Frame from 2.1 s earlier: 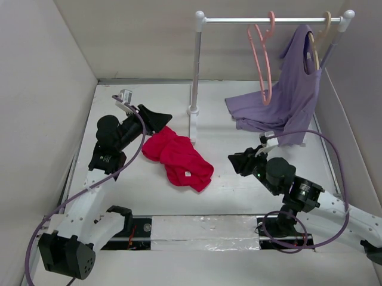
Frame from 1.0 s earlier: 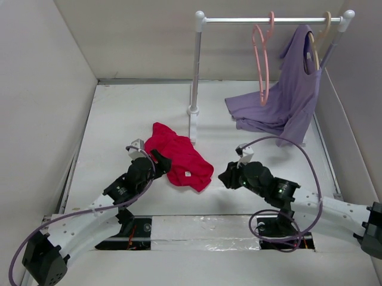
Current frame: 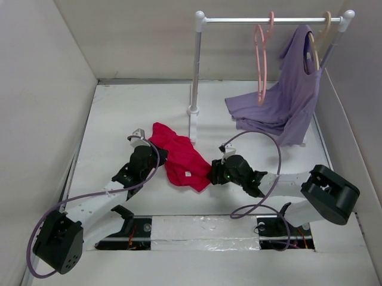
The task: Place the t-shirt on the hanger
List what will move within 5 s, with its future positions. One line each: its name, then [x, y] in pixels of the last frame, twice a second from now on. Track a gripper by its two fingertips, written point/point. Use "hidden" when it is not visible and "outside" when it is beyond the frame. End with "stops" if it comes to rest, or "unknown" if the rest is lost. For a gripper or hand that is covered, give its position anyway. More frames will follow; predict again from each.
red t-shirt: [180, 159] [170, 152] [166, 151] [183, 175] [182, 173] [183, 176] stops
robot's left gripper: [165, 151]/[166, 150] [157, 125]/[158, 125] [89, 102]/[90, 102] [153, 118]/[154, 117] [151, 95]/[161, 90] [196, 136]/[198, 136] [200, 146]/[205, 148] stops
robot's right gripper: [206, 175]/[213, 173] [205, 150]/[205, 150] [190, 140]/[190, 140] [204, 132]/[204, 132] [208, 158]/[208, 158] [224, 168]/[224, 168] [234, 165]/[234, 165] [235, 166]/[235, 166] stops

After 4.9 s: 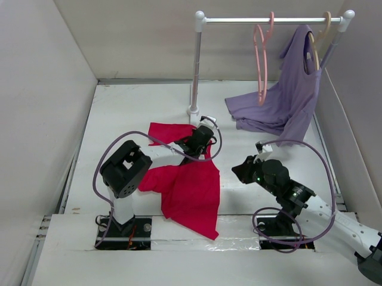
pink plastic hanger: [262, 58] [262, 58] [262, 58] [262, 58] [262, 58] [262, 58] [262, 58] [263, 56] [268, 65] [242, 124] [232, 159]
robot's left gripper: [201, 143]/[203, 144] [199, 147]/[203, 148] [200, 146]/[202, 147] [200, 141]/[201, 141] [201, 140]/[202, 140] [201, 141]/[202, 141] [200, 143]/[201, 143] [200, 144]/[202, 144] [200, 140]/[202, 141] [193, 133]/[194, 133] [189, 126]/[190, 126]
robot's right gripper: [232, 168]/[233, 168] [232, 167]/[233, 167] [231, 167]/[232, 167] [226, 167]/[226, 166] [227, 118]/[227, 118] [263, 55]/[278, 57] [262, 66]/[269, 66] [265, 62]/[265, 62] [271, 69]/[271, 69] [244, 131]/[244, 131] [240, 166]/[240, 166]

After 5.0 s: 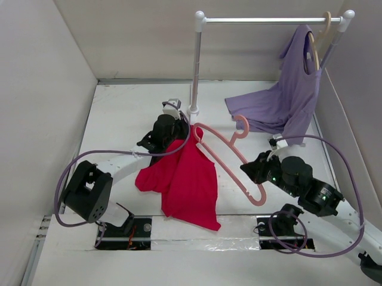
red t-shirt: [183, 178] [183, 177] [182, 174] [178, 162] [174, 149] [172, 119] [177, 108] [177, 111] [177, 113] [175, 113] [174, 115]
pink plastic hanger: [232, 159] [230, 163] [216, 153] [200, 141] [179, 123] [176, 100] [182, 89] [182, 93] [182, 97] [177, 95] [174, 97]
robot's left gripper: [189, 126]/[190, 126] [190, 124]/[192, 124] [186, 124]/[187, 124] [181, 120]/[182, 120] [180, 120]/[181, 121] [184, 123]/[185, 124] [176, 113]/[183, 116] [169, 70]/[183, 70] [170, 72]/[187, 68] [175, 77]/[187, 73] [175, 80]/[179, 78]
robot's right gripper: [240, 166]/[240, 166] [237, 171]/[237, 171] [226, 160]/[226, 159] [207, 147]/[207, 147] [188, 132]/[188, 132] [188, 116]/[188, 116] [191, 109]/[191, 109] [194, 117]/[194, 117] [192, 119]/[193, 119] [185, 116]/[185, 116] [179, 119]/[179, 119]

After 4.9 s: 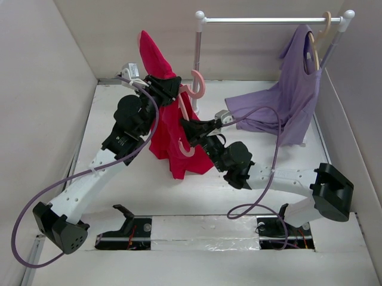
red t-shirt: [174, 114] [176, 119] [177, 119] [177, 119] [171, 111] [171, 113] [172, 123] [176, 142] [180, 150] stops
pink plastic hanger: [174, 96] [174, 99] [174, 100] [175, 101] [177, 97] [178, 97] [176, 109] [177, 129] [179, 133] stops
robot's left gripper: [176, 79]/[180, 78] [176, 86]/[179, 85] [177, 88]/[180, 87] [177, 88]/[180, 87] [176, 80]/[179, 79] [174, 67]/[176, 65] [173, 72]/[175, 70] [173, 105]/[175, 104] [177, 113]/[179, 112] stops
robot's right gripper: [180, 118]/[180, 118] [176, 124]/[185, 118] [193, 129]/[195, 128] [192, 137]/[193, 136] [186, 159]/[186, 159] [183, 180]/[183, 180] [191, 181]/[191, 181] [177, 186]/[185, 178] [191, 164]/[191, 164] [186, 156]/[187, 155] [184, 155]/[188, 152]

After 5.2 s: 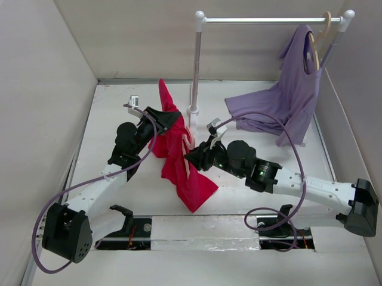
red t-shirt: [181, 153] [181, 152] [180, 152] [181, 151] [182, 151] [182, 150] [181, 151] [182, 144] [184, 133] [211, 129] [223, 130]
pink plastic hanger: [180, 133] [180, 133] [180, 133] [184, 134] [190, 135] [192, 136] [193, 136] [196, 134] [203, 131] [222, 105] [229, 98]
robot's left gripper: [178, 113]/[179, 112] [178, 113]/[180, 112] [178, 113]/[179, 112] [177, 115]/[183, 111] [162, 103]/[172, 98] [157, 87]/[166, 83] [160, 80]/[162, 79] [155, 69]/[156, 69] [146, 48]/[148, 47] [142, 37]/[144, 36] [149, 55]/[150, 54]
robot's right gripper: [184, 155]/[188, 151] [182, 161]/[185, 158] [184, 158]/[184, 158] [195, 157]/[195, 157] [201, 159]/[201, 159] [200, 161]/[200, 161] [201, 161]/[201, 161] [206, 163]/[206, 163] [215, 158]/[215, 158] [245, 121]/[245, 121] [251, 123]/[251, 123]

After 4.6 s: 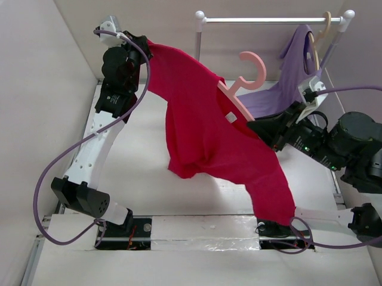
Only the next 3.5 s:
red t-shirt: [217, 129] [223, 130] [229, 132] [248, 127] [270, 107] [271, 95] [269, 95] [272, 97]
pink plastic hanger: [226, 101] [230, 98] [235, 94] [266, 80] [301, 54] [299, 45] [291, 50] [291, 51]
robot's left gripper: [142, 37]/[144, 37] [149, 55]/[150, 55] [149, 56]/[151, 55] [163, 97]/[168, 95] [169, 124]/[174, 124] [172, 130]/[176, 131] [173, 130]/[177, 131] [172, 133]/[178, 133]
robot's right gripper: [246, 121]/[246, 121] [252, 122]/[252, 122] [258, 106]/[258, 106] [275, 98]/[275, 98] [310, 59]/[310, 59] [297, 53]/[297, 53] [291, 61]/[291, 61] [293, 55]/[316, 61]

